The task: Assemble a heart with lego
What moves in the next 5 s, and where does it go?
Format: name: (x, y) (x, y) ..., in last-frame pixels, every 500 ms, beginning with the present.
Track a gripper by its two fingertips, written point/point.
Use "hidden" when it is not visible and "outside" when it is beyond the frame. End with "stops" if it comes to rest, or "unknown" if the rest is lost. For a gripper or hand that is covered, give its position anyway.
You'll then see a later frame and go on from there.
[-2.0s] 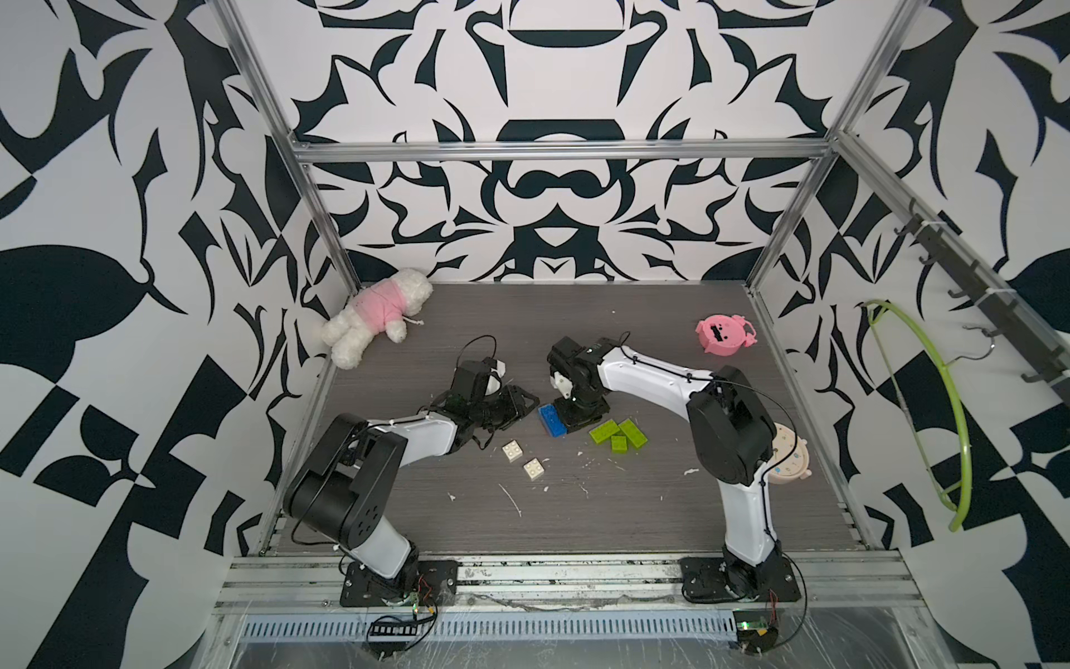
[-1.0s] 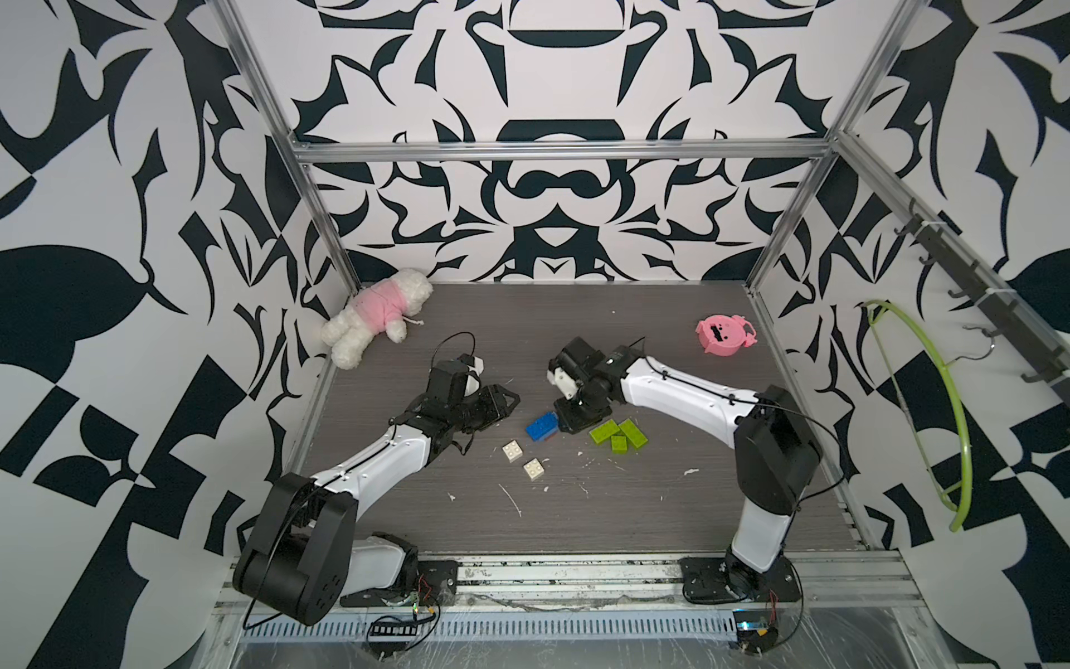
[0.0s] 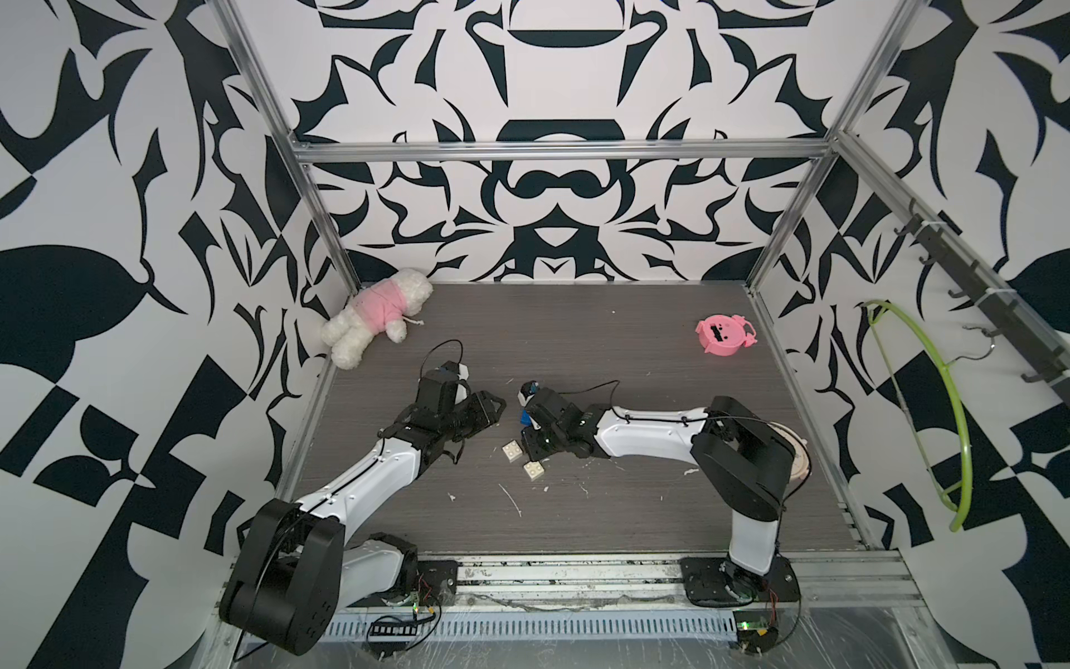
white lego brick: (533, 468) (533, 468) hidden hidden hidden (563, 411) (559, 417) (562, 428) (553, 428) stops
robot's left gripper: (491, 412)/(505, 404) (492, 412)/(507, 403) (494, 412)/(508, 403) (493, 412)/(507, 403) (495, 412)/(509, 403) (502, 425)/(516, 416) (509, 422)/(523, 414) (513, 415)/(526, 407) (517, 414)/(529, 406) stops
robot's right gripper: (522, 442)/(531, 438) (534, 471)/(550, 456) (527, 476)/(542, 459) (527, 477)/(537, 466) (539, 463)/(547, 455) (567, 407)/(575, 402) (559, 415)/(567, 410) (562, 433)/(570, 426) (555, 431)/(562, 423) (551, 432)/(559, 425) (545, 434)/(552, 426)

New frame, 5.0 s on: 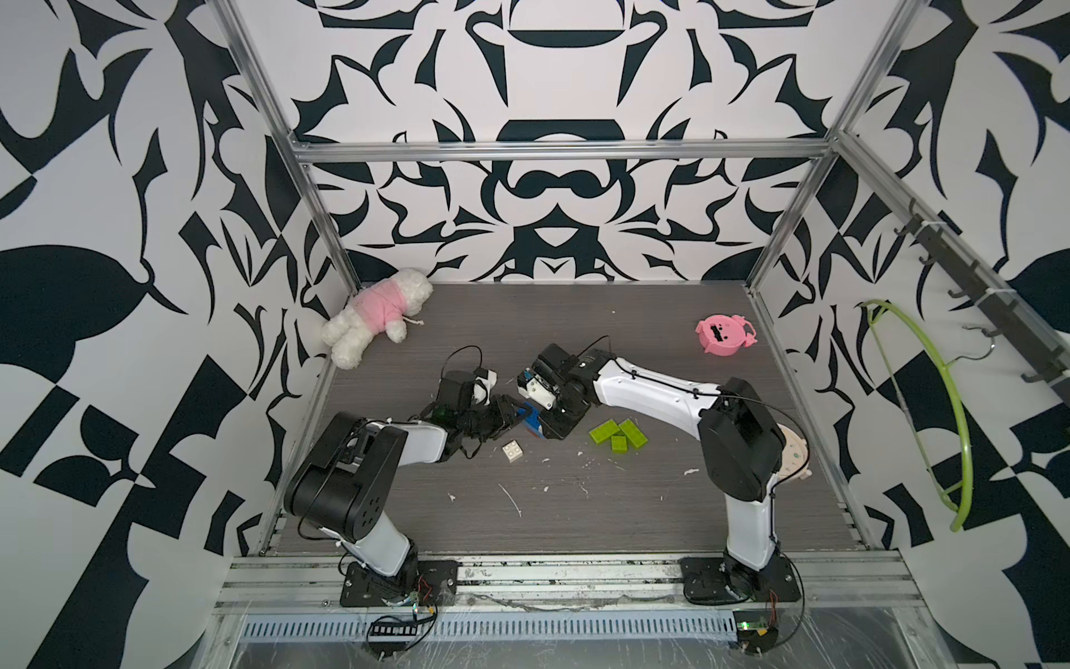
long green lego brick: (634, 433) (634, 433) (634, 433) (634, 433) (634, 433) (635, 433) (634, 432) (638, 430) (639, 430) (633, 423) (623, 411)
robot's left gripper: (522, 419)/(532, 411) (522, 420)/(532, 412) (520, 420)/(531, 412) (519, 404)/(532, 397) (515, 403)/(528, 396) (512, 405)/(525, 396) stops
robot's right gripper: (545, 434)/(552, 426) (545, 432)/(553, 424) (551, 421)/(568, 406) (624, 437)/(644, 429) (624, 434)/(642, 425) (628, 424)/(646, 418) (633, 435)/(651, 429) (626, 428)/(644, 423) stops

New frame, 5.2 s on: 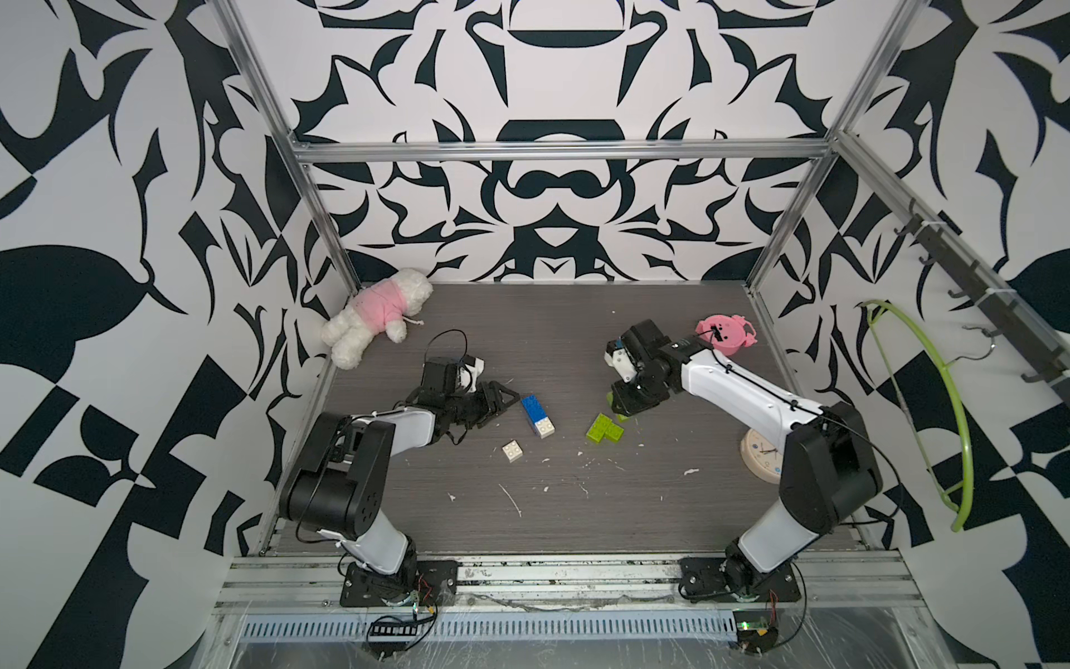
long green lego brick: (619, 406) (570, 412) (550, 415) (550, 417) (550, 420) (547, 425) (542, 430) (540, 433) stops
robot's right gripper: (614, 409)/(624, 406) (548, 416)/(557, 410) (542, 417)/(551, 411) (543, 421)/(552, 415) (544, 421)/(553, 415) (541, 428)/(550, 422) (534, 432)/(544, 427) (532, 436)/(542, 431) stops

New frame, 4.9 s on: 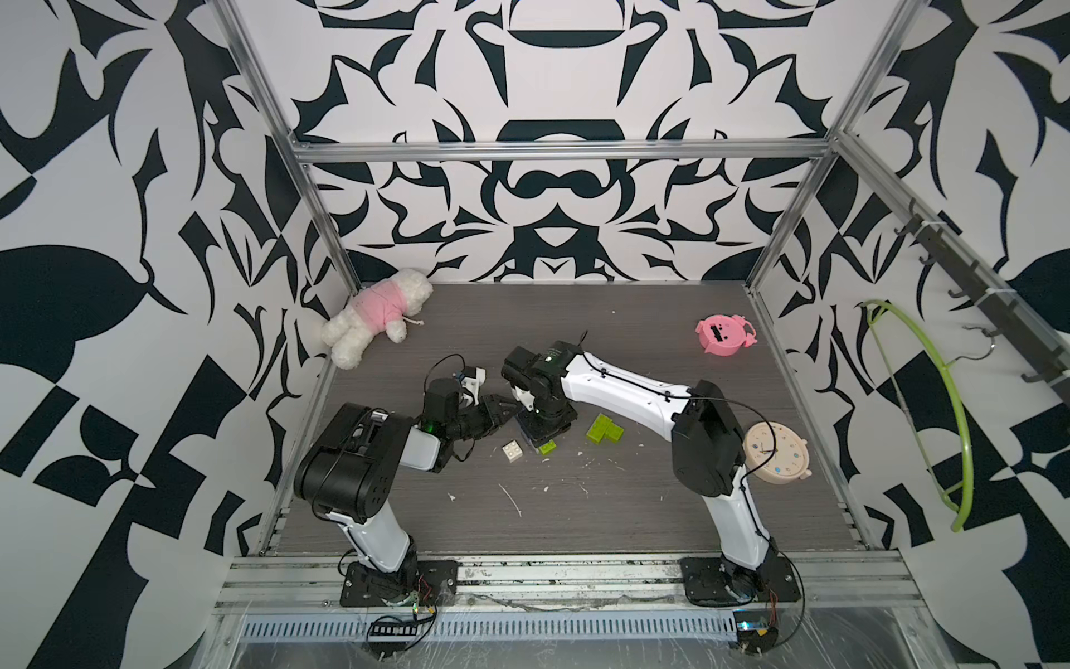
robot's right gripper: (534, 443)/(545, 437) (536, 445)/(546, 439) (536, 441)/(545, 435) (533, 437)/(543, 431) (535, 436)/(545, 430) (530, 436)/(539, 430) (528, 440)/(537, 434) (528, 439)/(537, 434) (525, 430)/(539, 421) (534, 411)/(536, 410) (524, 428)/(526, 426)

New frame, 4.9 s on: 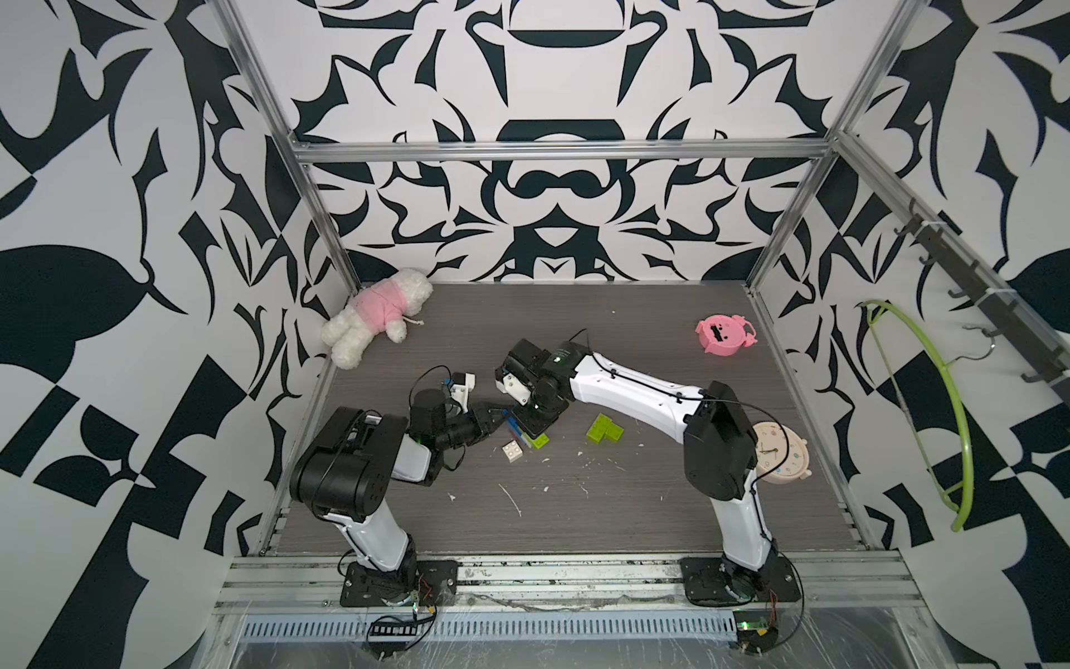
blue lego brick: (523, 428) (522, 426) (522, 426) (524, 431) (525, 433) (525, 433) (525, 433) (527, 433) (536, 432) (550, 428) (567, 426)
white lego brick: (530, 438) (529, 438) (529, 435) (535, 429) (537, 426) (537, 426) (537, 426) (538, 426) hidden hidden (552, 411)
robot's left gripper: (507, 414)/(511, 410) (507, 413)/(511, 410) (508, 412)/(512, 408) (504, 423)/(511, 416) (499, 426)/(508, 417) (499, 419)/(509, 411) (510, 422)/(521, 415) (514, 427)/(524, 420) (518, 426)/(528, 421) (525, 433)/(536, 428) (526, 423)/(538, 418)
robot's right gripper: (525, 428)/(527, 427) (535, 412)/(538, 409) (588, 415)/(597, 412) (589, 415)/(599, 412) (587, 419)/(601, 414) (592, 433)/(609, 430) (593, 424)/(605, 421) (539, 447)/(547, 444) (546, 421)/(554, 419) (545, 409)/(554, 408) (566, 417)/(581, 408)

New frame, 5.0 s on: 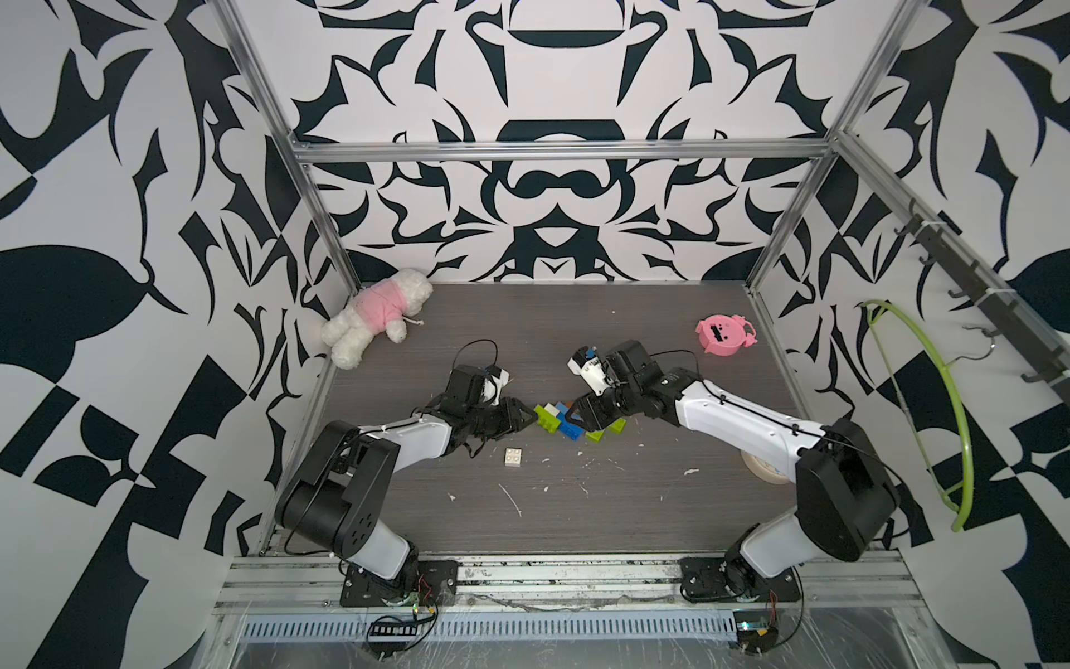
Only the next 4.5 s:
blue lego brick: (567, 426) (568, 425) (567, 423) (557, 419) (552, 407) stops
white lego brick: (552, 411) (553, 413) (551, 412) (542, 405) (543, 390) hidden hidden hidden hidden (533, 398)
long green lego brick: (547, 418) (548, 421) (547, 421) (535, 412) (537, 391) stops
robot's left gripper: (526, 423)/(538, 418) (524, 423)/(537, 417) (523, 424)/(537, 418) (515, 420)/(528, 413) (510, 393)/(521, 383) (518, 389)/(523, 378) (527, 381)/(531, 372) (529, 379)/(532, 372) (531, 381)/(533, 377) (525, 387)/(527, 383)
robot's right gripper: (566, 417)/(581, 408) (568, 434)/(584, 422) (567, 434)/(581, 424) (562, 430)/(568, 426) (561, 416)/(565, 417) (555, 417)/(556, 421) (553, 412)/(555, 416) (554, 413)/(555, 417) (556, 412)/(558, 420) (579, 403)/(589, 407)

